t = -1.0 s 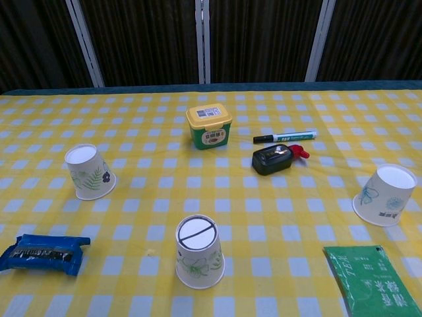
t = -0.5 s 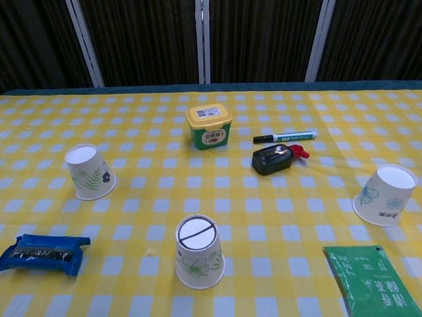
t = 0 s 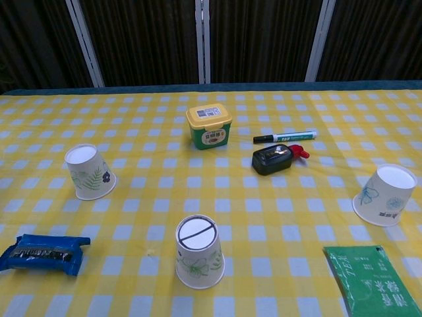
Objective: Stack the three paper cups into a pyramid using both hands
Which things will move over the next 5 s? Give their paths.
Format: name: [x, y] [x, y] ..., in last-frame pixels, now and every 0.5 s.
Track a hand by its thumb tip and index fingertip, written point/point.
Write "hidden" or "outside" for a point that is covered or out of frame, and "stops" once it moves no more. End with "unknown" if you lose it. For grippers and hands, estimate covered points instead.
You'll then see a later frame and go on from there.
paper cup with fern and dark flower print: [90, 172] [90, 172] [90, 172] [91, 166] [96, 172] [133, 238] [150, 252] [154, 247] stops
left robot hand: outside [37, 164]/[74, 113] [64, 171]/[92, 139] [71, 166]/[93, 140] [74, 172]/[101, 147] [106, 238]/[140, 212] [125, 250]/[158, 225] [121, 254]/[183, 185] [25, 193]/[73, 106] outside outside
right robot hand: outside outside outside outside outside outside outside outside outside [421, 185]/[417, 140] [421, 198]/[393, 156]

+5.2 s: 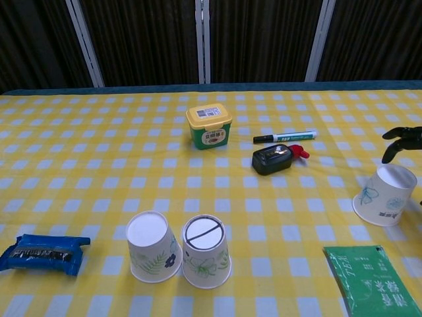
paper cup with light blue flower print: [384, 195] [382, 194] [349, 171] [279, 148] [205, 157] [182, 181] [185, 198] [190, 207] [186, 211] stops
right robot hand: [420, 203]/[384, 162] [405, 193]/[385, 165] [373, 170]/[353, 140] [303, 145]/[284, 114] [230, 151]/[209, 118] [209, 175]/[185, 139] [213, 193]/[187, 156] [217, 203]/[191, 165] [218, 205]/[189, 167] [239, 192]/[202, 149] [362, 164]/[322, 95]

